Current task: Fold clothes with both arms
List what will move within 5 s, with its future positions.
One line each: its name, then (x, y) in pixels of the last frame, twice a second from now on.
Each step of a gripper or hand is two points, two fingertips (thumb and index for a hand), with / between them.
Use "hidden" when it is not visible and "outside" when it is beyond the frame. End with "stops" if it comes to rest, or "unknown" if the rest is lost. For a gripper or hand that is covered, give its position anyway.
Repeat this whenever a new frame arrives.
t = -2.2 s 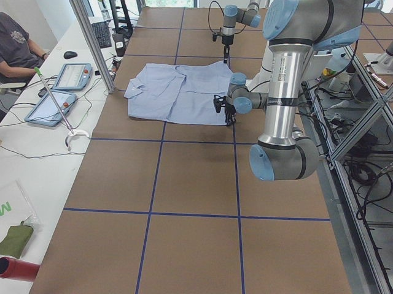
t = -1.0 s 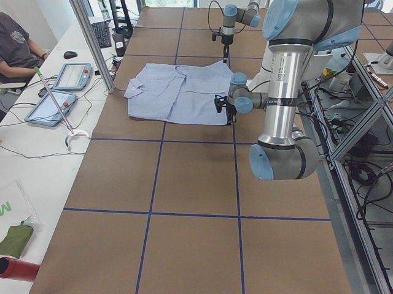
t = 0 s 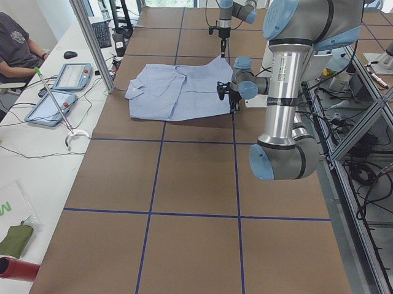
light blue shirt: (181, 91) (181, 91) (181, 91) (181, 91) (187, 89) (193, 88) (196, 88) (194, 90) (191, 92) (188, 93) (185, 93)
robot's left gripper: (231, 114)/(231, 113) (231, 114)/(231, 114) (228, 113)/(228, 113) (230, 112)/(230, 112) (234, 104)/(234, 104) (244, 97)/(244, 97) (256, 91)/(256, 91) (250, 91)/(250, 91) (228, 89)/(228, 88) (206, 93)/(206, 93) (190, 96)/(189, 96)
robot's right gripper: (223, 58)/(223, 58) (221, 56)/(221, 56) (220, 54)/(220, 54) (221, 53)/(221, 52) (226, 47)/(226, 47) (233, 41)/(233, 41) (240, 38)/(240, 38) (230, 38)/(230, 38) (213, 38)/(213, 38) (199, 39)/(199, 39) (184, 42)/(185, 42)

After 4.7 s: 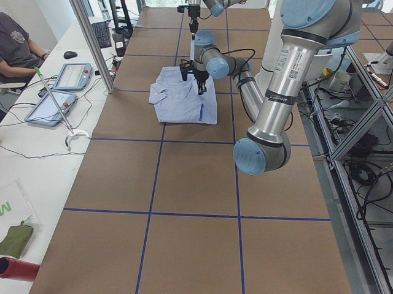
robot's left gripper: (200, 94)/(200, 94) (183, 99)/(183, 99) (171, 105)/(171, 105) (166, 110)/(166, 109) (164, 113)/(164, 113) (163, 114)/(163, 114) (163, 114)/(163, 114) (163, 117)/(162, 111) (164, 118)/(161, 105) (167, 111)/(164, 98) (170, 104)/(167, 91)
robot's right gripper: (194, 40)/(194, 40) (180, 43)/(181, 43) (173, 48)/(173, 47) (171, 50)/(171, 50) (168, 53)/(168, 53) (168, 53)/(168, 53) (168, 53)/(168, 53) (166, 54)/(168, 52) (167, 54)/(171, 50) (180, 56)/(183, 52) (194, 61)/(195, 57)

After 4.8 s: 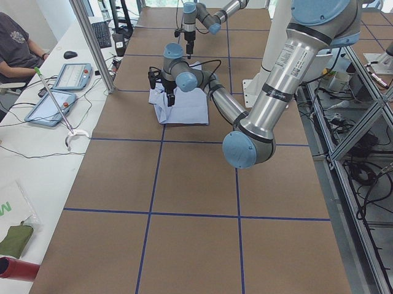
light blue shirt: (180, 95) (180, 95) (180, 95) (180, 95) (180, 95) (180, 95) (180, 95) (188, 90) (196, 86) (203, 82) (210, 78)
robot's left gripper: (169, 106)/(167, 93) (170, 103)/(168, 90) (170, 102)/(168, 89) (170, 102)/(167, 89) (170, 102)/(167, 89) (170, 103)/(167, 89) (170, 102)/(167, 89) (170, 101)/(167, 87) (171, 99)/(168, 86) (171, 98)/(168, 85) (174, 95)/(171, 82)
robot's right gripper: (190, 59)/(192, 55) (197, 64)/(198, 59) (198, 67)/(199, 63) (197, 66)/(198, 64) (196, 65)/(196, 62) (197, 66)/(197, 64) (198, 66)/(198, 65) (204, 61)/(204, 61) (224, 54)/(224, 54) (238, 50)/(238, 50) (243, 48)/(243, 48)

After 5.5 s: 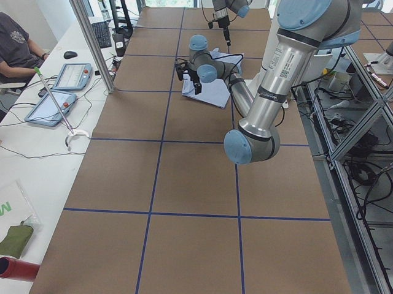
light blue shirt: (210, 78) (210, 78) (210, 78) (210, 78) (210, 78) (210, 78) (210, 78) (208, 78) (205, 78) (196, 81) (187, 84)
person's hand: (47, 56)/(48, 58) (16, 26)/(18, 23) (12, 13)/(14, 9) (24, 12)/(25, 8) (34, 19)/(34, 16) (40, 37)/(41, 36) (47, 55)/(48, 57) stops
robot's left gripper: (197, 94)/(193, 82) (219, 97)/(212, 86) (225, 104)/(217, 95) (224, 107)/(217, 99) (224, 108)/(218, 101) (223, 108)/(218, 103) (221, 105)/(221, 105) (213, 100)/(213, 100) (189, 95)/(189, 95) (165, 94)/(165, 94) (149, 96)/(149, 96)
robot's right gripper: (230, 46)/(230, 43) (214, 36)/(214, 35) (211, 34)/(212, 33) (211, 34)/(212, 33) (210, 34)/(211, 33) (210, 34)/(211, 33) (209, 33)/(211, 32) stops

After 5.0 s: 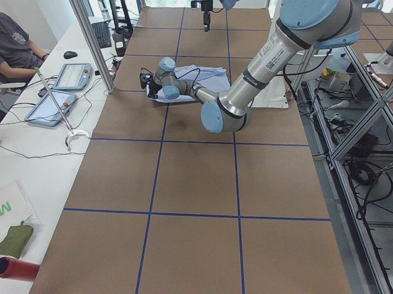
robot's left gripper: (150, 96)/(150, 96) (144, 91)/(144, 90) (144, 89)/(143, 86) (148, 94)/(147, 81) (158, 100)/(157, 86) (171, 100)/(171, 86) (175, 101)/(175, 87) (176, 101)/(176, 87) (178, 102)/(178, 88) (181, 102)/(180, 88) (182, 100)/(182, 87)
robot's right gripper: (207, 32)/(208, 31) (206, 32)/(208, 31) (205, 32)/(206, 31) (202, 36)/(203, 34) (201, 45)/(201, 42) (199, 61)/(198, 54) (197, 74)/(194, 65) (198, 81)/(195, 72) (198, 82)/(196, 72) (198, 80)/(195, 69) (196, 72)/(193, 62)

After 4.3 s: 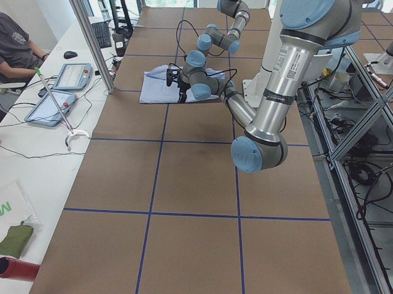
robot's left gripper: (179, 102)/(179, 88) (182, 101)/(181, 87) (182, 99)/(182, 85) (183, 95)/(182, 81) (182, 94)/(182, 81) (180, 92)/(180, 78) (180, 89)/(180, 75) (179, 87)/(180, 73) (180, 87)/(180, 73) (197, 89)/(196, 76) (216, 93)/(214, 80)
robot's right gripper: (199, 81)/(196, 71) (197, 77)/(194, 67) (196, 67)/(193, 57) (194, 62)/(191, 52) (187, 67)/(183, 58) (182, 72)/(178, 63) (177, 69)/(174, 59) (173, 62)/(170, 53) (173, 58)/(170, 50) (185, 51)/(182, 44) (194, 44)/(192, 39)

